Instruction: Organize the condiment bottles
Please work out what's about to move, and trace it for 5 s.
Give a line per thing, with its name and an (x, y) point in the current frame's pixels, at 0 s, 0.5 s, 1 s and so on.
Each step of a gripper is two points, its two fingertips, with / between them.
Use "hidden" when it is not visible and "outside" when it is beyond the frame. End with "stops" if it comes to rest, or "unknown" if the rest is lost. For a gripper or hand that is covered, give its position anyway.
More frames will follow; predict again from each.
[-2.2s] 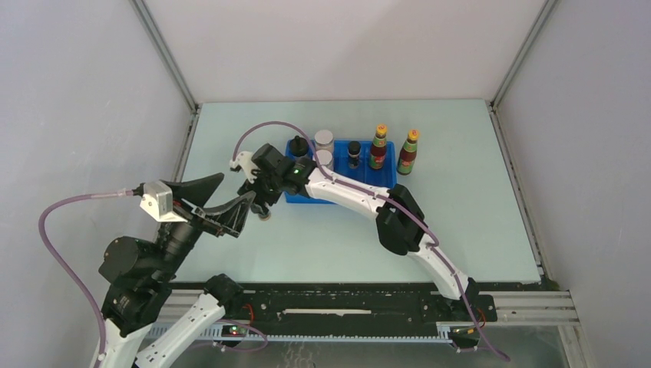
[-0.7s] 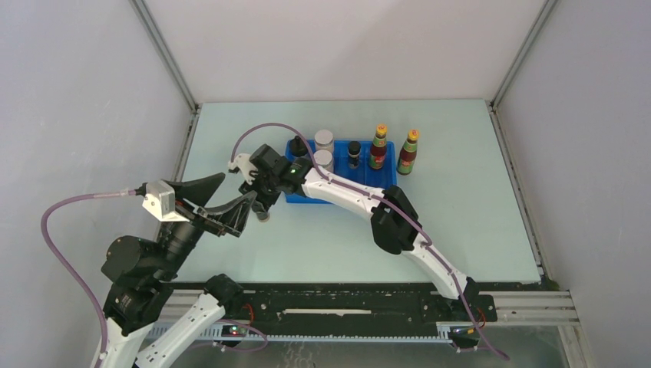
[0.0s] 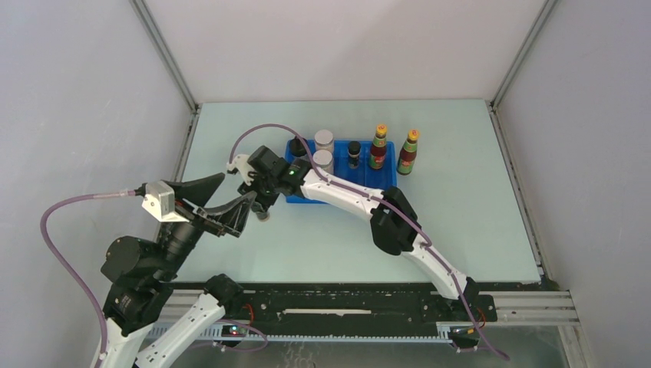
small black-capped spice jar: (260, 210) (260, 202) (266, 195) (277, 192) hidden hidden (350, 162) (351, 165) (351, 168) stops
robot's left gripper: (225, 173)/(254, 189) (222, 173)/(252, 189) (210, 175)/(241, 191) (207, 177)/(237, 193) (208, 176)/(238, 192) (215, 174)/(245, 189) (217, 172)/(247, 188) (220, 172)/(250, 187) (223, 171)/(253, 186) stops
robot's right gripper: (255, 208)/(261, 197) (255, 203)/(262, 192) (259, 198)/(267, 186) (275, 187)/(286, 175) (308, 166)/(322, 157) (335, 158)/(349, 154) (344, 154)/(358, 151) (345, 158)/(359, 156) (346, 162)/(359, 160) stops

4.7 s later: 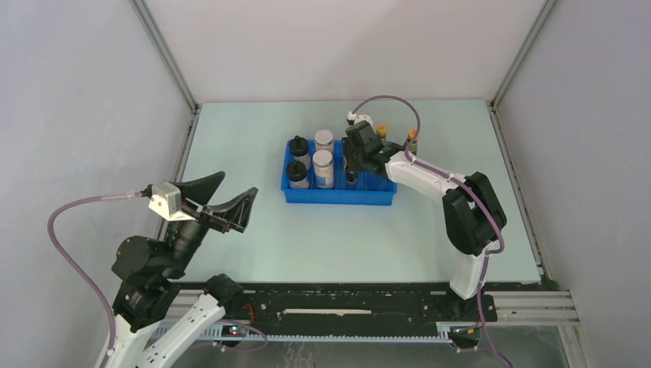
robot's left gripper: (225, 171)/(255, 186) (226, 171)/(256, 185) (227, 170)/(257, 185) (227, 170)/(257, 185) (228, 170)/(258, 184) (232, 167)/(262, 181) (237, 165)/(267, 179) (238, 165)/(268, 179) (242, 163)/(273, 176) stops
robot's right gripper: (346, 164)/(359, 163) (347, 164)/(360, 163) (347, 164)/(360, 163) (344, 165)/(365, 162) (343, 162)/(365, 159) (359, 130)/(385, 128) (402, 142)/(428, 145) (407, 135)/(431, 140) (407, 137)/(425, 140) (409, 136)/(420, 137) (409, 136)/(420, 138)

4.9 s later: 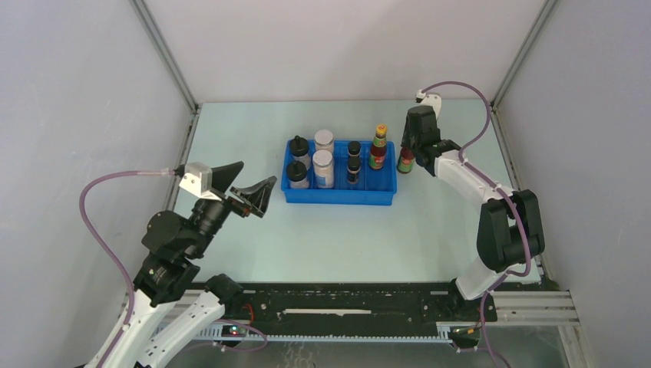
yellow-capped sauce bottle: (408, 152) (408, 152) (408, 152) (408, 152) (408, 153) (409, 153) (411, 154) (412, 150) (408, 147) (398, 150) (391, 153)
robot's left gripper: (244, 162)/(275, 175) (242, 162)/(272, 176) (242, 162)/(272, 176) (243, 163)/(273, 176) (243, 163)/(273, 176) (241, 163)/(272, 177) (239, 165)/(269, 179) (234, 169)/(265, 183) (235, 175)/(265, 189) stops
robot's right gripper: (409, 136)/(420, 137) (406, 137)/(418, 139) (404, 138)/(422, 140) (406, 133)/(423, 135) (408, 132)/(420, 133) (408, 133)/(420, 133) (410, 134)/(422, 134) (409, 132)/(422, 132) (406, 127)/(419, 126) (393, 129)/(407, 128) (384, 133)/(398, 131)

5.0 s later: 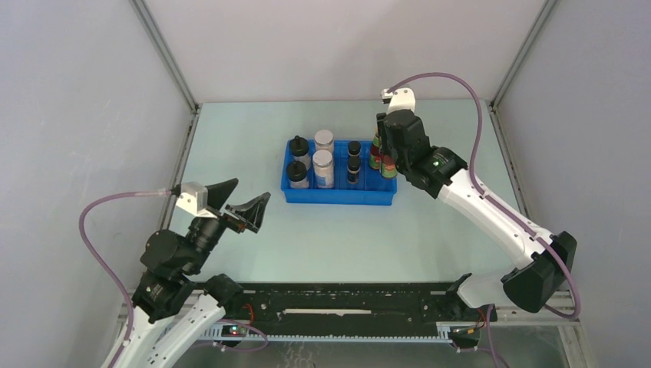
yellow-capped sauce bottle: (391, 153) (388, 155) (384, 155) (381, 158) (380, 161) (378, 164) stops
robot's left gripper: (238, 178)/(268, 191) (240, 180)/(270, 192) (241, 181)/(271, 193) (244, 179)/(273, 191) (247, 177)/(277, 189) (248, 177)/(277, 189) (248, 177)/(277, 189) (248, 177)/(278, 189) (248, 177)/(278, 189) (243, 165)/(275, 173) (224, 117)/(257, 112)
robot's right gripper: (384, 134)/(397, 131) (380, 135)/(394, 132) (376, 135)/(389, 133) (375, 138)/(388, 136) (375, 143)/(388, 141) (374, 145)/(386, 143) (374, 151)/(386, 150) (368, 152)/(385, 149) (367, 148)/(389, 145) (380, 137)/(409, 135) (426, 117)/(458, 124)

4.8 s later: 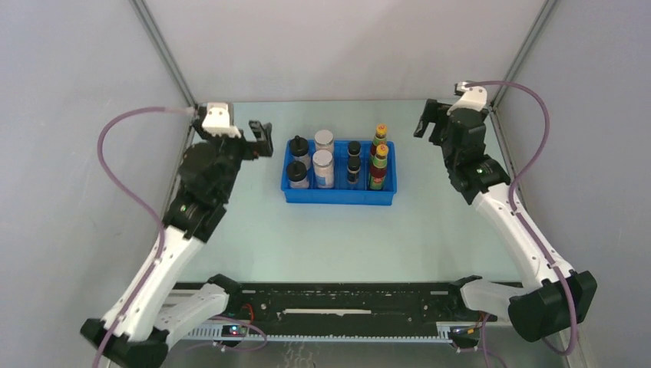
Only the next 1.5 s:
robot's left gripper: (233, 122)/(269, 124) (209, 120)/(237, 110) (210, 126)/(237, 117) (214, 123)/(243, 120)

